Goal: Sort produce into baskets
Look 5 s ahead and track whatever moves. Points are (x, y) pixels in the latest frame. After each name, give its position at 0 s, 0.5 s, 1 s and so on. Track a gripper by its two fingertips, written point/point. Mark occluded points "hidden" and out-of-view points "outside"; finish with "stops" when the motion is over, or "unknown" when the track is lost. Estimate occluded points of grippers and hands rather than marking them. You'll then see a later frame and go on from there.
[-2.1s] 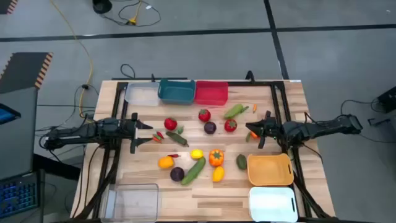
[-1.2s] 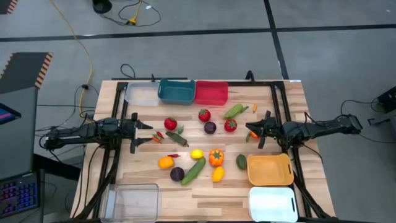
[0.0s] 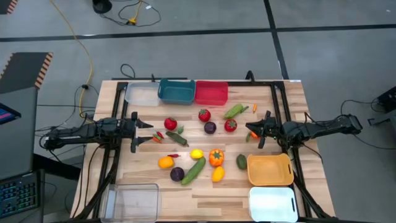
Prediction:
red tomato: (170, 123) (170, 123) (170, 123) (170, 123) (170, 123) (170, 123) (170, 123) (170, 123) (170, 123) (170, 121) (164, 110)
robot's left gripper: (154, 128)/(154, 138) (153, 125)/(154, 132) (152, 122)/(154, 130) (153, 119)/(155, 128) (165, 114)/(168, 124) (170, 111)/(174, 125) (170, 112)/(174, 126) (169, 115)/(173, 129) (169, 116)/(172, 129) (170, 118)/(173, 128) (161, 102)/(166, 112)

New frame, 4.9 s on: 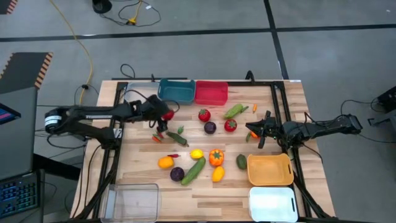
red tomato: (168, 114) (148, 92) (146, 94) (145, 96) hidden hidden (145, 97) stops
robot's left gripper: (166, 107)/(170, 117) (144, 88)/(152, 95) (138, 87)/(148, 92) (139, 86)/(151, 94) (160, 92)/(165, 104) (169, 113)/(171, 128) (171, 125)/(171, 139) (174, 129)/(173, 140) (174, 131)/(174, 139) (174, 132)/(174, 137) (173, 134)/(173, 136)

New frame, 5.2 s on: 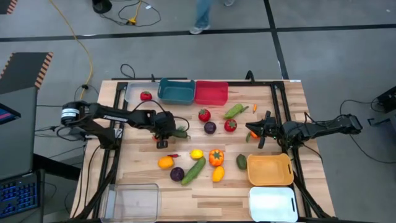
dark green cucumber: (177, 133) (182, 107) (176, 86) (174, 89) (173, 93) (173, 94) hidden hidden hidden hidden hidden
robot's left gripper: (171, 132)/(171, 136) (176, 105)/(177, 108) (169, 84)/(170, 87) (167, 85)/(169, 91) (167, 85)/(169, 92) (173, 80)/(175, 88) stops
robot's right gripper: (245, 126)/(246, 124) (245, 126)/(246, 123) (245, 126)/(246, 123) (245, 126)/(246, 123) (245, 131)/(245, 128) (245, 130)/(245, 126) (245, 130)/(247, 119) (251, 123)/(254, 109) (253, 118)/(258, 107) (248, 124)/(256, 118) (253, 124)/(265, 124)

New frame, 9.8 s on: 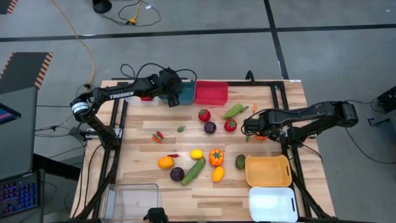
robot's right gripper: (256, 130)/(268, 135) (257, 130)/(269, 134) (257, 130)/(269, 134) (256, 130)/(268, 133) (256, 130)/(268, 133) (257, 128)/(270, 131) (257, 127)/(271, 131) (256, 127)/(272, 132) (256, 129)/(272, 133) (256, 130)/(269, 133) (249, 128)/(263, 128)

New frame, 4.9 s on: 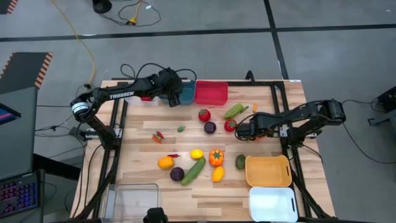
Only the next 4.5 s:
orange bell pepper: (259, 132) hidden (218, 105) (214, 100) (211, 103) (210, 106) (210, 106) (209, 110) (209, 114) (209, 117)
robot's left gripper: (177, 84)/(179, 91) (177, 84)/(179, 91) (177, 83)/(179, 91) (182, 87)/(183, 95) (195, 92)/(194, 101) (198, 95)/(197, 104) (198, 96)/(197, 105) (204, 99)/(202, 110) (208, 108)/(204, 118) (210, 113)/(205, 122)
robot's right gripper: (252, 129)/(265, 130) (236, 121)/(249, 118) (215, 112)/(226, 105) (209, 104)/(219, 95) (208, 110)/(216, 100) (208, 113)/(215, 103) (208, 113)/(215, 103) (207, 116)/(214, 106) (207, 121)/(212, 110) (207, 123)/(211, 112)

